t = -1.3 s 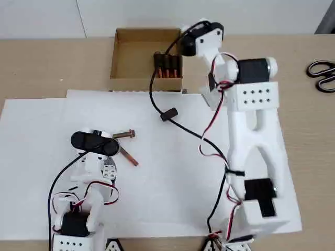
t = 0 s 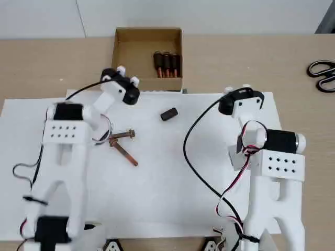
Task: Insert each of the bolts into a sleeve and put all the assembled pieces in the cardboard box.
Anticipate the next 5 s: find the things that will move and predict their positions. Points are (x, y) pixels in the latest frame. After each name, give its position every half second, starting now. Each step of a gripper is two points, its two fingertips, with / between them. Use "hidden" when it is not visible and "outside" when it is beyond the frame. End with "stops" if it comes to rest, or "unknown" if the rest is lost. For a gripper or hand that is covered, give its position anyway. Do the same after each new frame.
copper-colored flanged bolt: (123, 135) (123, 135) (123, 135) (123, 135) hidden hidden hidden (127, 143) (122, 147) (127, 146) (134, 145)
left gripper: (96, 137)/(101, 140) (103, 134)/(109, 140) (110, 131)/(116, 141) (116, 128)/(122, 139) (116, 124)/(121, 131) (116, 122)/(121, 127) (118, 131)/(126, 135) (121, 139)/(132, 143) (116, 145)/(129, 145) (119, 142)/(131, 140) (123, 139)/(136, 136)
right gripper: (238, 159)/(249, 157) (239, 161)/(250, 158) (240, 162)/(251, 159) (241, 163)/(251, 160) (241, 162)/(252, 160) (242, 162)/(253, 159) (243, 165)/(254, 162) (244, 168)/(256, 165) (223, 158)/(236, 155) (186, 164)/(197, 159) (153, 173)/(163, 165)

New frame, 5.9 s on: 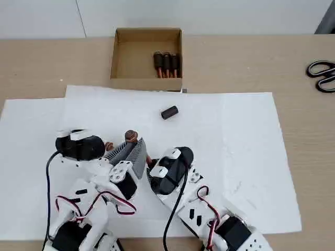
copper-colored flanged bolt: (140, 149) (144, 154) (148, 159) (156, 159) (170, 151) (183, 144) (203, 123) (212, 105) hidden hidden hidden
black cylindrical sleeve: (153, 166) (152, 165) (151, 163) (156, 159) (169, 151) (182, 143) (202, 122) (211, 104) hidden (166, 54) hidden
left gripper: (129, 141)/(141, 139) (134, 146)/(148, 145) (140, 151)/(154, 152) (137, 151)/(150, 153) (120, 144)/(130, 146) (103, 138)/(109, 139) (104, 140)/(110, 141) (105, 141)/(111, 142) (113, 148)/(118, 149) (118, 152)/(123, 153) (113, 152)/(118, 153)
right gripper: (149, 170)/(159, 163) (147, 169)/(158, 159) (145, 167)/(156, 156) (150, 163)/(161, 151) (162, 154)/(175, 145) (175, 146)/(188, 139) (194, 124)/(208, 120) (203, 105)/(217, 101) (190, 76)/(203, 71) (168, 59)/(180, 51) (159, 58)/(175, 40)

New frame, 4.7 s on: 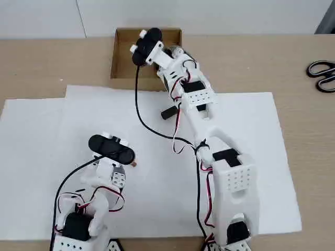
left gripper: (118, 152)/(123, 153) (111, 152)/(116, 153) (111, 152)/(116, 153) (111, 152)/(115, 153) (110, 152)/(115, 153) (110, 152)/(115, 153) (110, 152)/(115, 153) (110, 152)/(115, 153) (110, 152)/(115, 153) (107, 150)/(112, 151) (90, 143)/(96, 144)
right gripper: (160, 58)/(172, 49) (161, 61)/(177, 41) (170, 74)/(185, 59) (174, 94)/(187, 81) (174, 113)/(176, 96) (172, 122)/(166, 102) (171, 124)/(162, 105) (169, 120)/(164, 108) (170, 114)/(166, 102) (180, 99)/(184, 89) (208, 123)/(217, 117)

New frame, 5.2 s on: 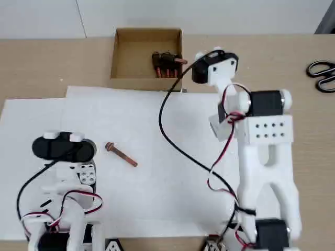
copper-colored flanged bolt: (121, 154) (121, 154) (121, 154) (121, 154) (122, 154) (125, 151) (125, 151) (124, 151) (124, 141) (124, 128) (103, 132)
black cylindrical sleeve: hidden (253, 158) (265, 162) (276, 165) hidden hidden hidden hidden hidden hidden hidden
left gripper: (84, 140)/(90, 141) (67, 127)/(72, 128) (84, 138)/(90, 137) (104, 151)/(112, 148) (109, 154)/(117, 153) (114, 153)/(129, 148) (114, 147)/(128, 143) (115, 147)/(124, 145) (114, 135)/(123, 132) (114, 119)/(122, 116) (94, 127)/(105, 123)
right gripper: (220, 132)/(230, 129) (242, 153)/(253, 151) (259, 158)/(270, 158) (275, 162)/(286, 163) (290, 168)/(301, 171) (291, 169)/(301, 171) (291, 169)/(301, 171) (291, 169)/(301, 171) (285, 170)/(297, 171) (279, 172)/(292, 170) (253, 165)/(266, 162)

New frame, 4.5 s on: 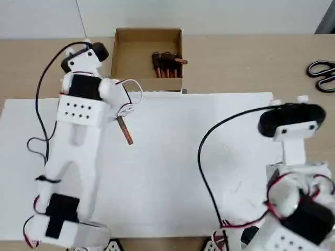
copper-colored flanged bolt: (124, 128) (103, 132) (82, 137) (77, 146) (99, 149) (121, 151) (135, 153) (137, 154) (139, 156) (139, 159) (138, 162)
left gripper: (114, 119)/(122, 116) (94, 127)/(105, 123) (75, 134)/(87, 130) (70, 141)/(83, 136) (89, 142)/(102, 138) (109, 143)/(122, 139) (121, 144)/(135, 141) (124, 145)/(137, 142) (127, 146)/(140, 143) (128, 150)/(141, 147) (128, 155)/(142, 153)
right gripper: (279, 172)/(292, 170) (253, 165)/(266, 162) (228, 158)/(240, 154) (204, 162)/(217, 157) (183, 167)/(194, 161) (163, 173)/(172, 165) (149, 177)/(157, 168) (147, 178)/(155, 168) (145, 180)/(152, 169) (142, 177)/(150, 166) (138, 173)/(147, 161)

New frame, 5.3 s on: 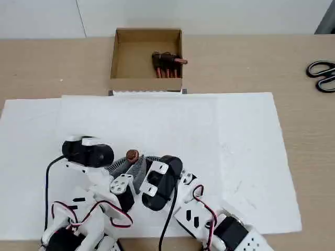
copper-colored flanged bolt: (138, 165) (139, 166) (138, 164) (139, 163) (141, 163) (146, 164) (153, 162) (160, 155) (177, 132) (194, 110) (174, 75)
black cylindrical sleeve: hidden hidden hidden hidden hidden hidden (151, 161) (158, 154) (175, 132) (193, 110) (173, 76)
left gripper: (128, 158)/(143, 156) (129, 159)/(145, 157) (128, 157)/(145, 156) (128, 154)/(146, 154) (130, 153)/(147, 154) (136, 154)/(151, 157) (125, 153)/(138, 156) (86, 142)/(93, 142) (87, 151)/(92, 152) (87, 159)/(92, 161) (87, 159)/(92, 161)
right gripper: (136, 170)/(145, 158) (136, 170)/(145, 158) (136, 170)/(145, 157) (136, 168)/(145, 156) (138, 167)/(147, 155) (140, 167)/(149, 154) (145, 164)/(153, 151) (154, 158)/(163, 145) (169, 135)/(181, 125) (184, 111)/(199, 106) (165, 78)/(180, 72)

